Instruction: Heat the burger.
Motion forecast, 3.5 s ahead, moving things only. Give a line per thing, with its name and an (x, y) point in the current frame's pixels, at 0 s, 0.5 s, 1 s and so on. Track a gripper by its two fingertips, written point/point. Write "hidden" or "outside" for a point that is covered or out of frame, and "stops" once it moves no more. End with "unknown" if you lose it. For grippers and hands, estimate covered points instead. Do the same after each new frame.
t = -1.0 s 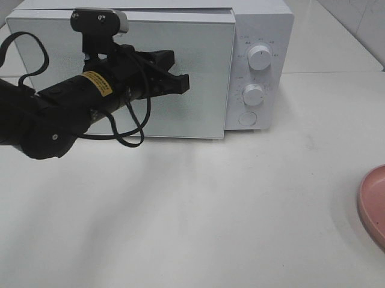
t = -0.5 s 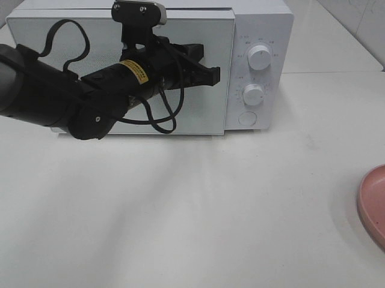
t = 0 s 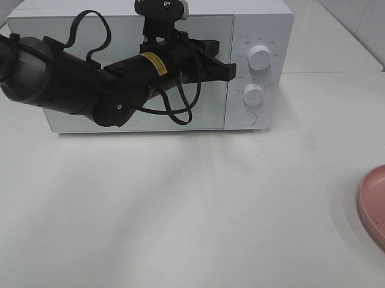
black robot gripper: (234, 71)/(217, 47) (196, 107)/(188, 87) (143, 168)/(148, 135) (46, 167)/(48, 123) outside outside outside outside

